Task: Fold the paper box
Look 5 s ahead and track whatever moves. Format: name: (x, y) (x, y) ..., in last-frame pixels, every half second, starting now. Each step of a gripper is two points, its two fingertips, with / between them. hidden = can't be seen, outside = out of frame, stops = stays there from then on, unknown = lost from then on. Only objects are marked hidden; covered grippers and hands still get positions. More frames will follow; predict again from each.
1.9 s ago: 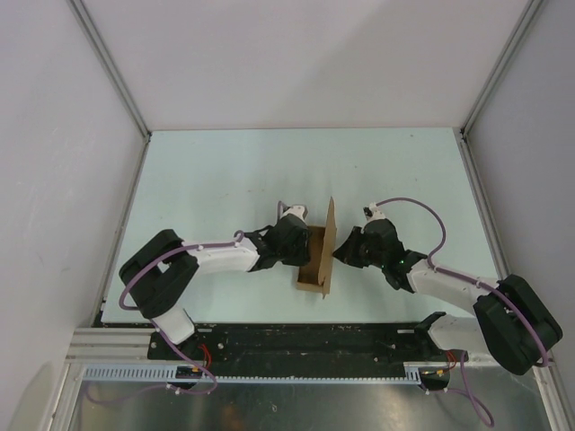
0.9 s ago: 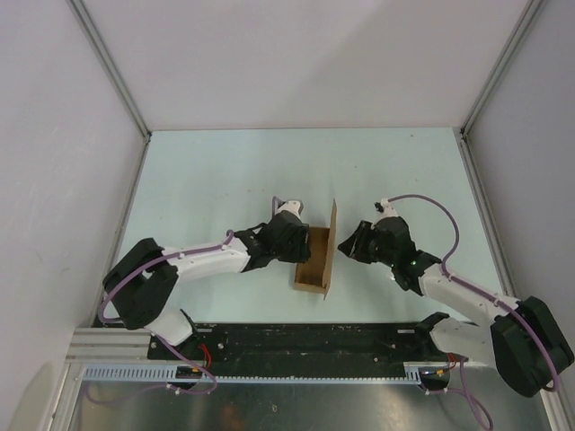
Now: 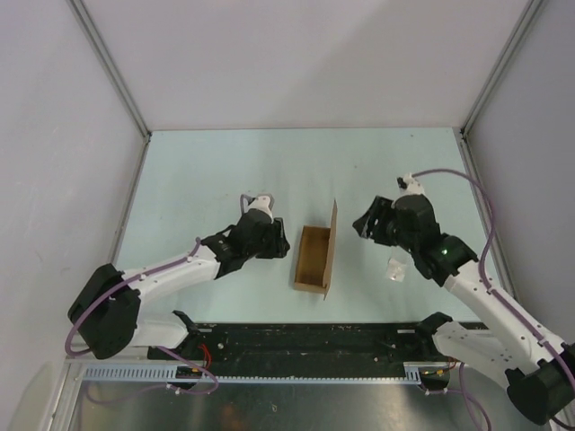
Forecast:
brown cardboard box: (317, 255) (317, 255) (317, 255) (317, 255) (322, 248) (329, 230) (325, 233) (321, 246) stops
robot's left gripper: (272, 245)/(288, 245) (265, 251)/(282, 251) (261, 252)/(279, 252) (258, 252)/(276, 252) (257, 251)/(275, 251) (251, 248)/(270, 248) (248, 251)/(266, 252) (242, 256)/(260, 257) (240, 259)/(259, 259) stops
robot's right gripper: (355, 224)/(370, 228) (323, 224)/(344, 225) (325, 234)/(345, 234) (330, 237)/(336, 237) (332, 233)/(332, 233) (342, 204)/(342, 204) (333, 217)/(333, 217) (329, 226)/(329, 226) (323, 235)/(322, 217) (331, 186)/(344, 165) (407, 197)/(410, 199)

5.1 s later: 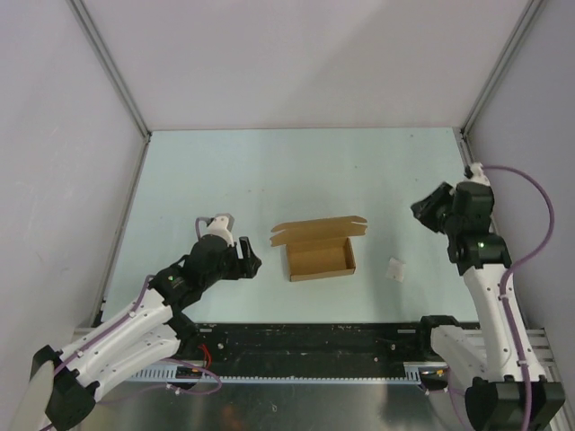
small white plastic packet: (396, 269) (396, 269) (396, 269) (396, 269) (396, 267) (397, 246) (393, 194) (327, 232) (319, 248) (316, 260) (317, 263)
robot's right gripper: (413, 205)/(418, 209) (405, 254)/(417, 271) (402, 262)/(411, 275) (402, 262)/(407, 270) (405, 264)/(405, 264) (414, 247)/(414, 247) (402, 187)/(402, 187) (327, 225)/(327, 225) (322, 240)/(322, 240) (316, 240)/(320, 238) (317, 238)/(325, 233)

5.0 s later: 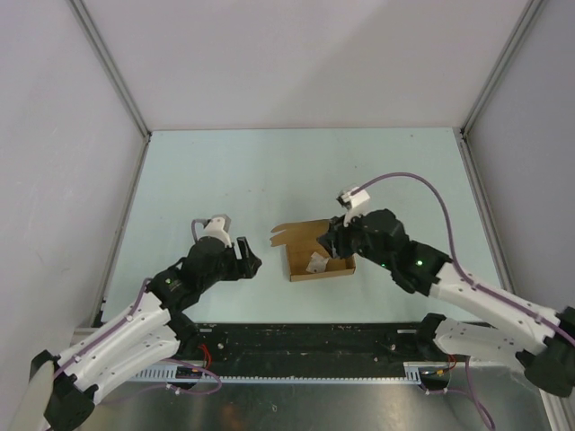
brown cardboard box: (320, 248) (320, 248) (320, 248) (320, 248) (320, 248) (319, 246) (319, 244) (318, 238) (316, 236) (314, 238) (313, 243)
small white plastic packet: (317, 263) (317, 263) (317, 263) (317, 263) (317, 263) (317, 262) (316, 262) (314, 256) stops
robot's left gripper: (237, 261)/(259, 260) (235, 251)/(257, 251) (235, 241)/(258, 242) (236, 241)/(259, 242) (235, 240)/(258, 241) (236, 240)/(259, 241) (233, 233)/(257, 233) (232, 226)/(255, 225) (234, 212)/(251, 207) (259, 210)/(269, 208) (277, 212)/(286, 211)
robot's right gripper: (318, 237)/(327, 232) (368, 214)/(392, 205) (370, 218)/(386, 203) (366, 230)/(376, 210) (360, 230)/(365, 216) (356, 229)/(359, 221) (352, 230)/(354, 226) (354, 227)/(354, 227) (353, 228)/(353, 228) stops

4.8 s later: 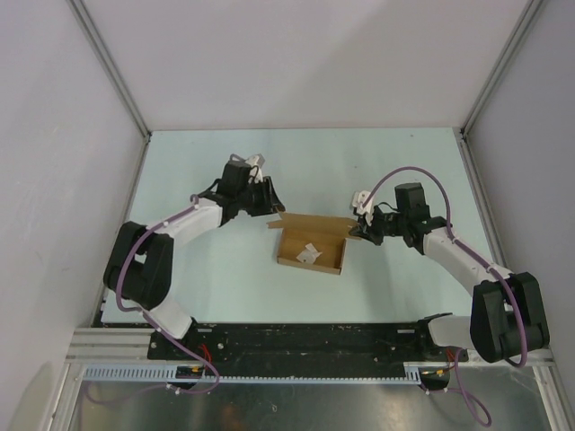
brown cardboard box: (313, 242) (314, 245) (317, 246) (321, 248) (325, 250) (326, 250) (317, 246) stops
small white plastic packet: (309, 254) (314, 260) (318, 262) (320, 263) (323, 263) (324, 261) (322, 264) stops
robot's left gripper: (276, 211)/(284, 209) (276, 224)/(285, 224) (284, 237)/(292, 238) (294, 241)/(301, 242) (302, 243)/(309, 244) (304, 243)/(311, 244) (274, 231)/(284, 230) (246, 230)/(257, 227) (243, 230)/(254, 227) (247, 242)/(257, 240) (249, 249)/(258, 247)
robot's right gripper: (349, 232)/(349, 232) (346, 225)/(346, 225) (336, 216)/(336, 216) (328, 213)/(328, 213) (318, 215)/(318, 215) (316, 216)/(316, 216) (331, 216)/(332, 216) (340, 231)/(357, 222) (356, 226)/(375, 209) (355, 225)/(369, 208) (346, 228)/(357, 215)

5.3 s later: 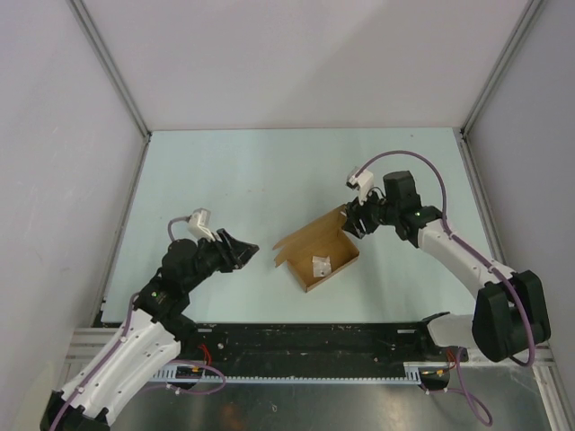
brown cardboard box: (316, 247) (317, 247) (318, 248) (314, 242) (312, 226) (309, 231) (309, 235) stops
small white plastic packet: (322, 266) (322, 266) (322, 268) (316, 261) (310, 247) (306, 252) (306, 255) stops
robot's left gripper: (247, 248)/(257, 246) (247, 248)/(257, 246) (246, 248)/(257, 247) (239, 237)/(256, 241) (251, 227)/(270, 239) (247, 205)/(269, 225) (254, 200)/(271, 220) (266, 209)/(278, 227) (265, 222)/(276, 237) (270, 230)/(274, 235) (277, 233)/(277, 233)
robot's right gripper: (343, 226)/(353, 215) (342, 224)/(345, 221) (343, 223)/(343, 223) (344, 218)/(344, 218) (351, 222)/(351, 222) (348, 226)/(348, 226) stops

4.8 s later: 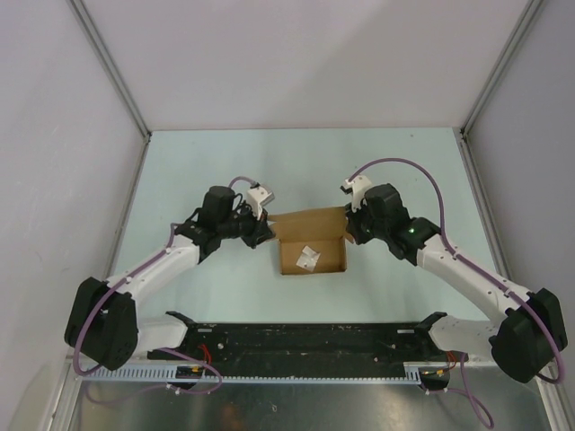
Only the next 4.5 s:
brown cardboard box: (311, 239) (312, 232) (309, 227) (306, 222) (303, 217) (303, 236) (304, 256) (306, 251) (310, 242) (313, 240)
small white plastic packet: (308, 259) (310, 255) hidden hidden hidden hidden (298, 277) (300, 275) (303, 265) (303, 263)
robot's left gripper: (275, 234)/(275, 234) (280, 226)/(280, 226) (282, 224)/(282, 224) (287, 223)/(291, 223) (304, 232)/(309, 232) (279, 207)/(295, 211) (223, 189)/(241, 189) (237, 220)/(253, 220) (242, 222)/(257, 222) (239, 210)/(255, 210)
robot's right gripper: (347, 228)/(347, 228) (348, 227)/(348, 227) (345, 229)/(345, 229) (345, 228)/(345, 228) (335, 229)/(335, 229) (334, 235)/(334, 235) (340, 238)/(340, 238) (343, 239)/(343, 239) (347, 236)/(349, 234) (350, 228)/(361, 220)

